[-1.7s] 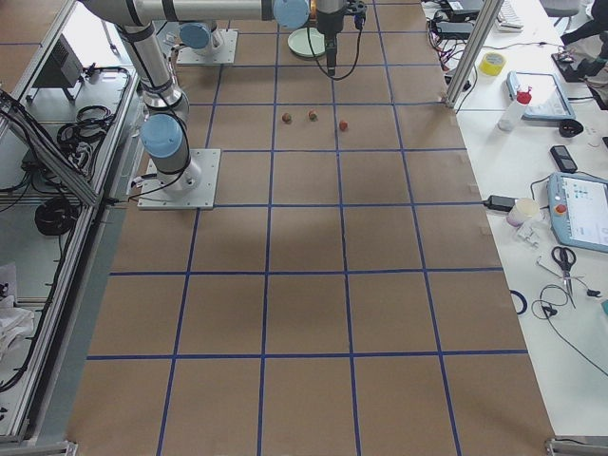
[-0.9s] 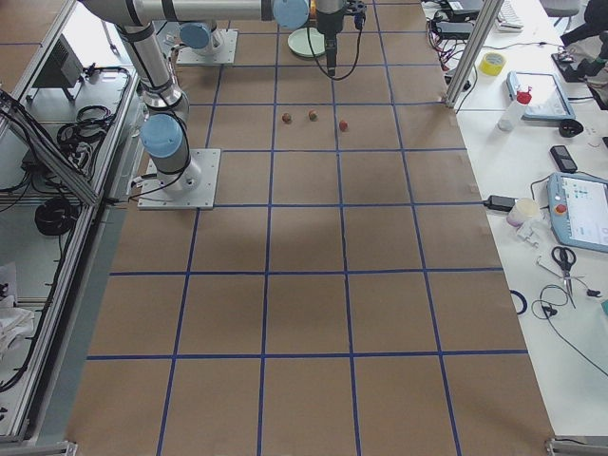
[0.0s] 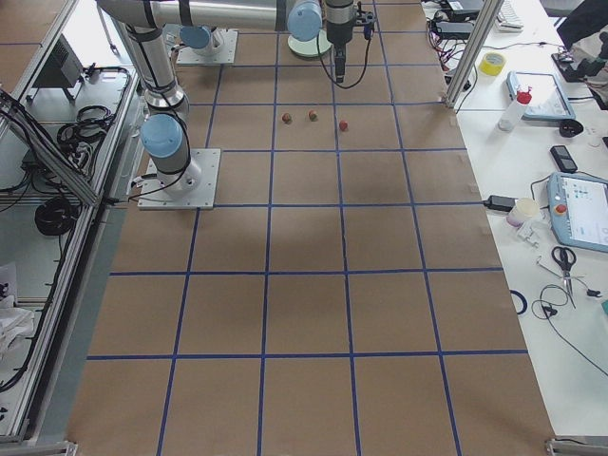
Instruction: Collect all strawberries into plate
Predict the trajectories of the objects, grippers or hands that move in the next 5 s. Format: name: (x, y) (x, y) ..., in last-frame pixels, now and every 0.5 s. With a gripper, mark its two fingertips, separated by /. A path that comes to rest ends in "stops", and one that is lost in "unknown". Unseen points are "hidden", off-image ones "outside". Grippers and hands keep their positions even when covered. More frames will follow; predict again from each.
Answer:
red strawberry: (343, 125) (343, 125) (343, 125) (343, 125) (343, 123) (343, 120) (343, 116) (332, 105) (321, 94) (314, 89) (314, 90)
robot's right gripper: (340, 63)/(340, 82) (347, 84)/(344, 102) (347, 105)/(343, 123) (347, 114)/(343, 131) (345, 119)/(341, 134) (344, 123)/(342, 131) (345, 110)/(343, 118) (331, 81)/(329, 88) (317, 81)/(316, 88) (316, 82)/(314, 92) (324, 79)/(323, 96)

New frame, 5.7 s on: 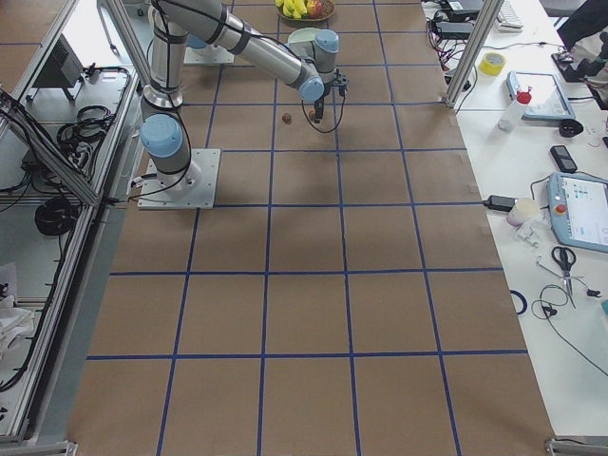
dark red strawberry: (313, 116) (313, 109) (314, 103) (317, 91) (321, 78) stops
robot's right gripper: (316, 107)/(316, 122) (313, 114)/(314, 123) (315, 111)/(315, 117) (317, 85)/(316, 92) (326, 72)/(324, 79) (324, 75)/(322, 84) (328, 66)/(324, 83) (317, 75)/(314, 91) (299, 100)/(294, 115) (293, 111)/(289, 123) (293, 114)/(292, 118)

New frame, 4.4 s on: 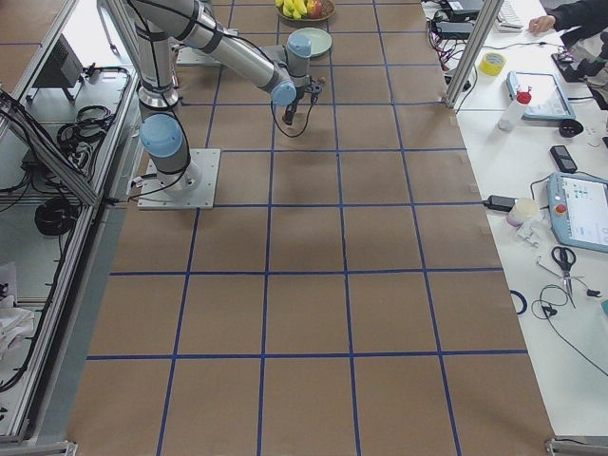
dark red strawberry: (286, 118) (291, 110) (297, 102) (301, 93) (306, 83) stops
robot's left gripper: outside outside outside outside outside outside outside/(311, 1) outside/(310, 1) outside/(310, 3) (309, 3)/(310, 15) (310, 32)/(310, 44)
robot's right gripper: (294, 110)/(289, 123) (293, 115)/(291, 119) (302, 98)/(301, 102) (312, 80)/(310, 84) (315, 74)/(313, 78) (315, 77)/(313, 81) (315, 76)/(312, 83) (315, 67)/(308, 83) (320, 59)/(313, 76) (331, 59)/(323, 77) (340, 56)/(334, 75)

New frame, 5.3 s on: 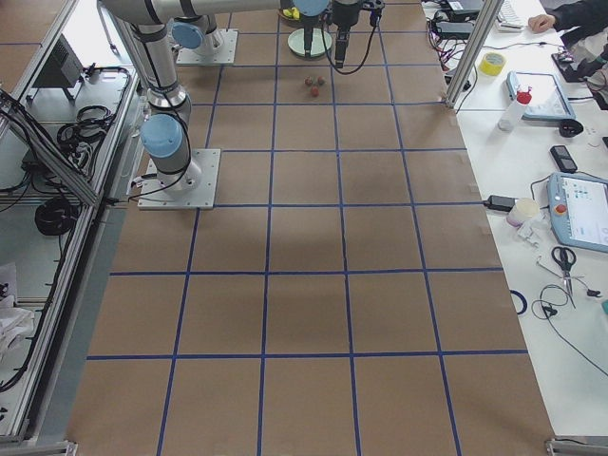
dark red strawberry: (309, 82) (309, 82) (309, 81) (310, 78) (310, 75) (311, 73) hidden hidden (306, 29) stops
robot's left gripper: (308, 46)/(307, 57) (306, 60)/(304, 71) (306, 69)/(304, 80) (306, 76)/(304, 84) (307, 78)/(307, 81) (309, 64)/(308, 67) (304, 32)/(302, 35) (302, 19)/(301, 22) (303, 27)/(303, 30) (309, 23)/(310, 32) (317, 36)/(321, 44)

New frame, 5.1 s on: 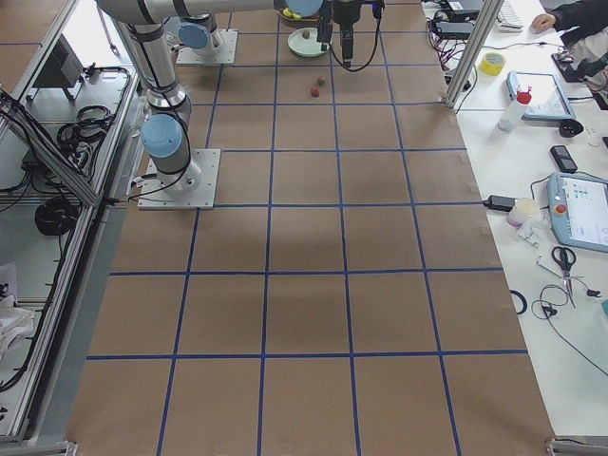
dark red strawberry: (321, 82) (321, 82) (321, 82) (322, 76) (323, 67) (318, 55) (310, 43) (306, 36) (305, 38) stops
robot's left gripper: (318, 41)/(323, 50) (313, 62)/(322, 70) (313, 73)/(325, 81) (317, 78)/(324, 83) (322, 70)/(326, 74) (319, 38)/(321, 43) (306, 28)/(308, 33) (303, 32)/(304, 38) (306, 25)/(309, 38) (315, 41)/(324, 52) (318, 66)/(330, 76)

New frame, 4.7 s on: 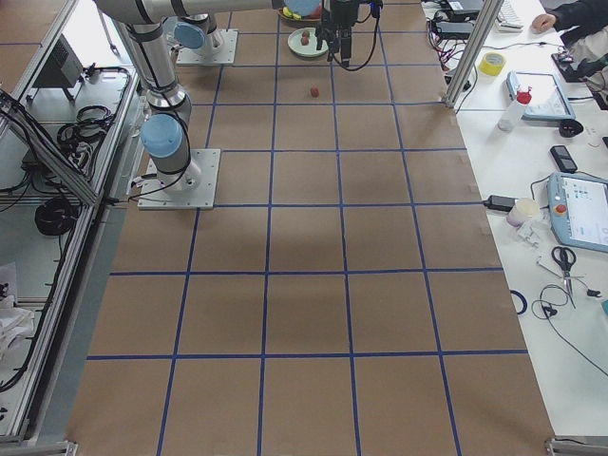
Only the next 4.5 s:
red strawberry: (314, 92) (314, 92) (314, 92) (316, 77) (317, 62) (317, 47) (310, 37) (306, 41) (303, 48) (300, 48)
robot's left gripper: (319, 52)/(329, 62) (317, 73)/(330, 83) (311, 83)/(324, 93) (312, 86)/(319, 92) (317, 75)/(322, 79) (318, 41)/(320, 46) (316, 28)/(317, 33) (309, 29)/(312, 35) (313, 11)/(319, 23) outside

